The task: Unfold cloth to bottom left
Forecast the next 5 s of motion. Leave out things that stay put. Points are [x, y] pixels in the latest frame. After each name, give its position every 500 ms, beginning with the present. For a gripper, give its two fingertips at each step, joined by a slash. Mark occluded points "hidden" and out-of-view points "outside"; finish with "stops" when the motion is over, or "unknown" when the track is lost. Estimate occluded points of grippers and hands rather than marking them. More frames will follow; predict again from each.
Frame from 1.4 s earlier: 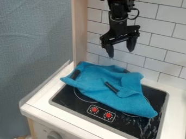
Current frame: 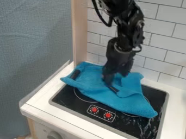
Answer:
blue cloth: [112, 88] [112, 88] [112, 88] [112, 88] [112, 88] [111, 89] [108, 86] [104, 84] [101, 90] [101, 98] [101, 99]
black robot gripper: [109, 86]/[125, 77] [112, 91]/[127, 85] [114, 98]/[130, 89] [115, 98]/[129, 90] [118, 96]/[123, 93] [120, 94]/[124, 92] [116, 84]/[119, 82] [104, 86]/[108, 83] [90, 107]/[94, 103] [84, 125]/[89, 120] [83, 123]/[91, 113]

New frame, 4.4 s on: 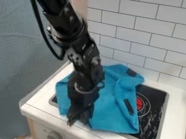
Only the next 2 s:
black robot gripper: [85, 124]/[89, 120] [82, 125]/[90, 117] [84, 113]/[97, 99] [87, 103]/[102, 87] [90, 97]/[105, 81]

